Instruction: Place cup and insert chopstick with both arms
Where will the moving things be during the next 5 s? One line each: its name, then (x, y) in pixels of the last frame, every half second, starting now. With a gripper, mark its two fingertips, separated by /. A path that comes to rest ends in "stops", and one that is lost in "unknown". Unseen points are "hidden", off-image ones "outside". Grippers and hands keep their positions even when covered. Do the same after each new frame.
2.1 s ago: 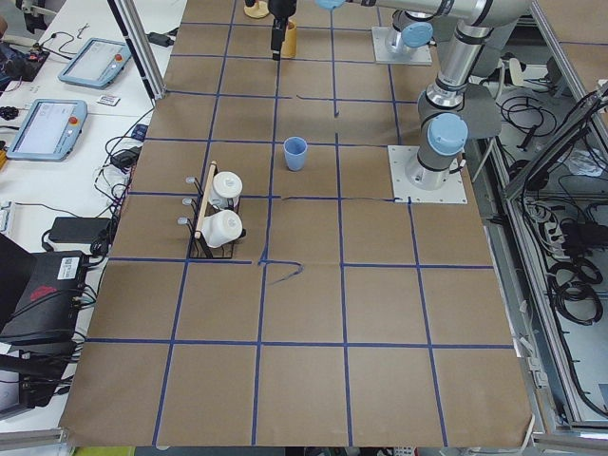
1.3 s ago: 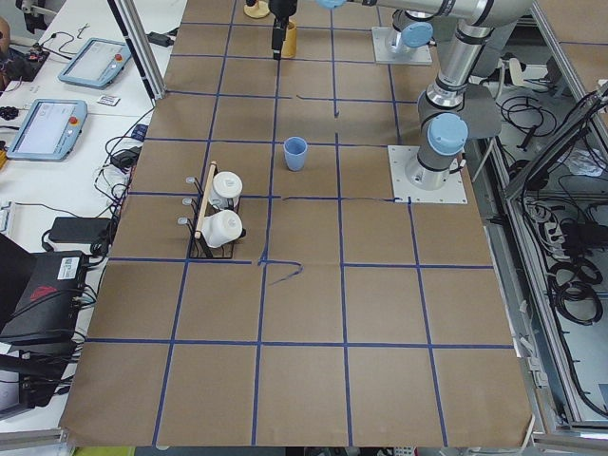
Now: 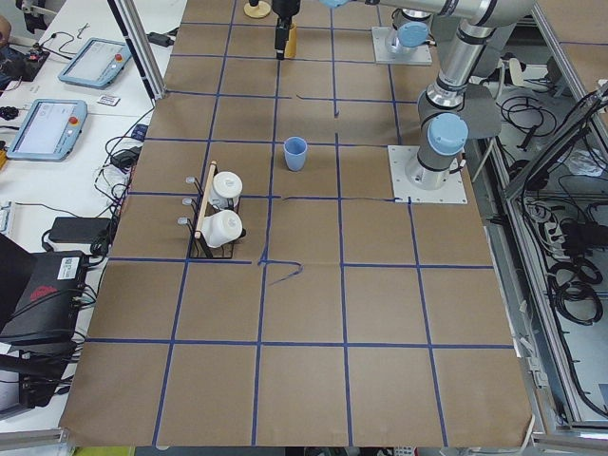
blue plastic cup: (295, 154) (295, 154) (295, 154) (295, 154) (295, 154) (295, 154) (295, 154) (295, 154) (294, 150) (291, 141) (295, 120)
robot's left gripper: (280, 61)/(284, 43) (281, 62)/(284, 44) (282, 64)/(285, 46) (283, 69)/(286, 50) (284, 72)/(287, 54) (285, 89)/(289, 71) (283, 124)/(289, 106) (293, 143)/(297, 125) (300, 152)/(302, 140) (297, 142)/(297, 141) (292, 108)/(292, 107)
robot's right gripper: outside outside outside outside outside outside outside outside outside (296, 1)/outside (297, 5)/outside

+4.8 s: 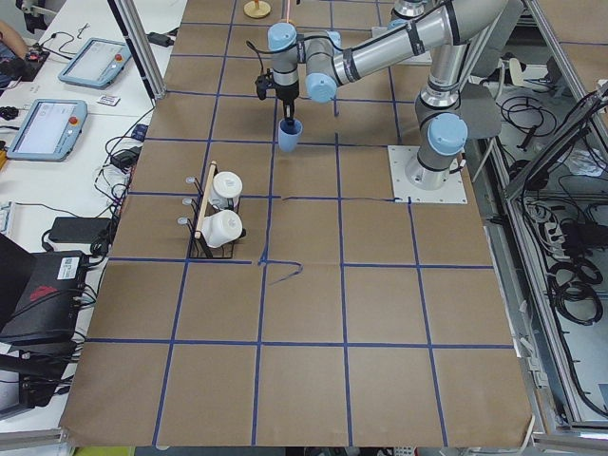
blue plastic cup: (289, 136) (303, 102) (312, 94) (319, 90) stops
pink chopstick: (288, 19) (287, 18) (285, 17) (282, 15) (282, 15) (283, 14) (283, 12) hidden hidden hidden (324, 63)
tan wooden cylindrical holder: (287, 39) (286, 38) (281, 37) (276, 35) stops
robot's left gripper: (291, 126)/(291, 125) (302, 92)/(302, 91) (316, 82)/(316, 81) (321, 81)/(321, 80) (315, 77)/(314, 70) (297, 66)/(297, 47) (299, 61)/(300, 43) (295, 64)/(294, 44) stops
robot's right gripper: (298, 4)/outside (293, 5)/(284, 2) (289, 3)/(287, 2) outside outside outside outside outside (319, 10)/(318, 9) (333, 30)/(331, 29) (332, 40)/(330, 38)

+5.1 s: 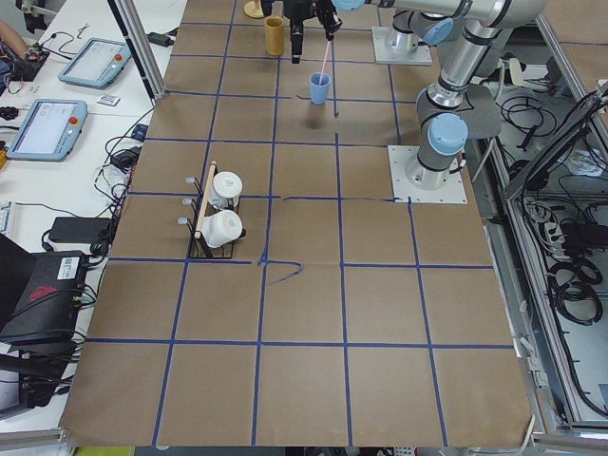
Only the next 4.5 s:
pink chopstick: (324, 63) (322, 69) (328, 73) stops
robot's right gripper: (331, 41)/(330, 39) (328, 48)/(327, 47) (327, 50)/(321, 45) (314, 34)/(303, 23) outside outside stops

